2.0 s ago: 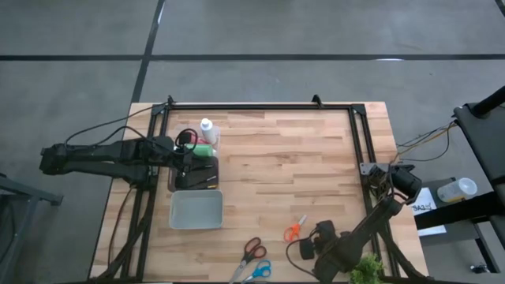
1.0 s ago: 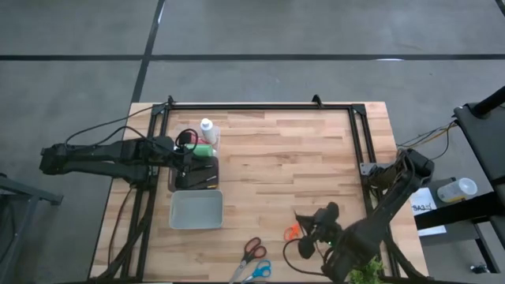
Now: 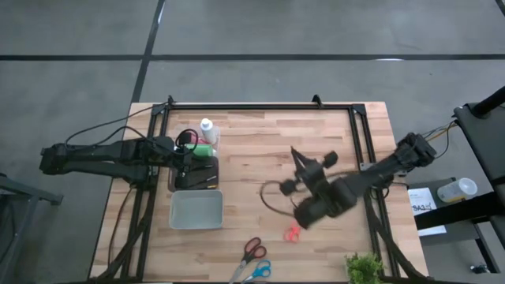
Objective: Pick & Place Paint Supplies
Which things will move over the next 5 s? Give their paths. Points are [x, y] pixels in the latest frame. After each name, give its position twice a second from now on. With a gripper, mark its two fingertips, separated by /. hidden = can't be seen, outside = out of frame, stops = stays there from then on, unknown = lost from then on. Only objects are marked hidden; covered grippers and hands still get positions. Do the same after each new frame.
thin black paintbrush with orange tip: [295, 158] [260, 173] [247, 176] [238, 175] [236, 174] [231, 178] [229, 181] stops
robot's left gripper: [206, 162]/[206, 165] [206, 162]/[206, 165] [206, 162]/[206, 165] [206, 162]/[206, 165] [207, 161]/[206, 164] [216, 159]/[216, 162] [226, 180]/[225, 183] [225, 186]/[224, 189] stops
robot's right gripper: [293, 151]/[294, 151] [258, 164]/[258, 164] [232, 183]/[232, 183] [232, 171]/[232, 171] [236, 181]/[236, 181] [232, 175]/[232, 175] [226, 177]/[226, 177] [226, 178]/[226, 178] [227, 181]/[227, 181] [226, 177]/[226, 177] [225, 178]/[225, 177]

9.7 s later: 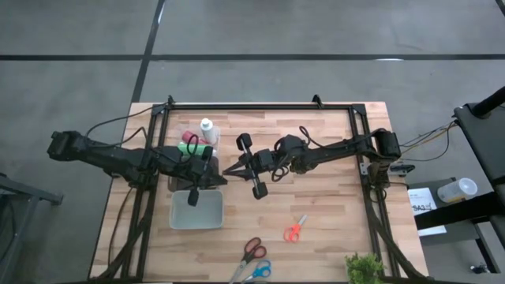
thin black paintbrush with orange tip: [223, 178] [223, 178] [223, 178] [222, 177] [222, 177] [223, 176] [223, 175] [225, 178] [234, 192] [242, 192] [243, 189]
robot's right gripper: [224, 174]/[224, 174] [224, 174]/[224, 174] [224, 174]/[224, 174] [223, 171]/[223, 171] [222, 167]/[221, 164] [223, 170]/[220, 158] [223, 169]/[220, 157] [227, 158]/[226, 145] [257, 156]/[255, 144] [282, 158]/[281, 146] [279, 163]/[279, 152]

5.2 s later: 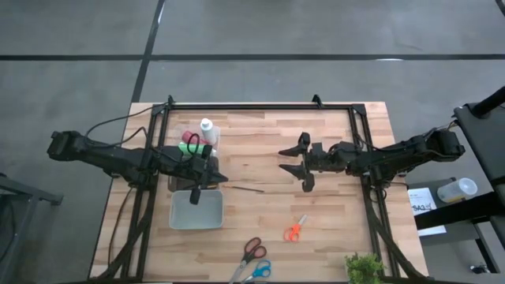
thin black paintbrush with orange tip: [243, 189] [243, 189] [243, 189] [243, 189] [243, 189] [243, 189] [243, 189] [244, 189] [245, 188] [250, 186] [260, 183]
robot's right gripper: [279, 165]/[278, 153] [279, 168]/[278, 157] [258, 177]/[258, 167] [245, 186]/[246, 177] [241, 192]/[242, 183] [242, 189]/[244, 180] [245, 191]/[246, 183] [246, 189]/[246, 189] [246, 189]/[246, 189] [249, 188]/[249, 188] [259, 183]/[259, 182]

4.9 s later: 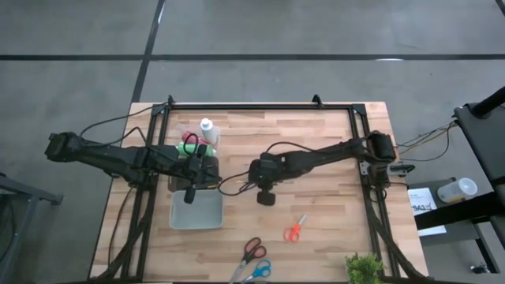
thin black paintbrush with orange tip: [258, 184] [264, 180] [262, 177] [261, 177] [261, 177] [261, 177] [261, 177] [253, 176] [240, 176] [227, 175] [220, 173]
robot's left gripper: [222, 180]/[222, 180] [221, 181]/[221, 181] [223, 178]/[223, 178] [223, 173]/[223, 174] [224, 172]/[224, 176] [224, 172]/[223, 176] [224, 167]/[223, 179] [225, 164]/[223, 181] [224, 158]/[224, 175] stops
robot's right gripper: [256, 184]/[256, 184] [265, 180]/[265, 180] [266, 179]/[266, 179] [265, 179]/[265, 179] [265, 179]/[265, 179] [265, 179]/[265, 179] [265, 179]/[265, 179] [256, 174]/[256, 174] [241, 177]/[241, 177] [225, 173]/[225, 173] [218, 173]/[218, 173]

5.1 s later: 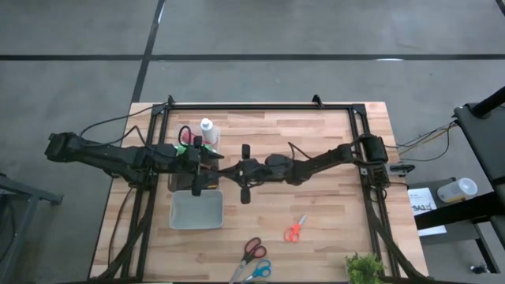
robot's left gripper: [224, 158]/[224, 175] [224, 157]/[225, 174] [225, 159]/[225, 170] [225, 159]/[225, 168] stops

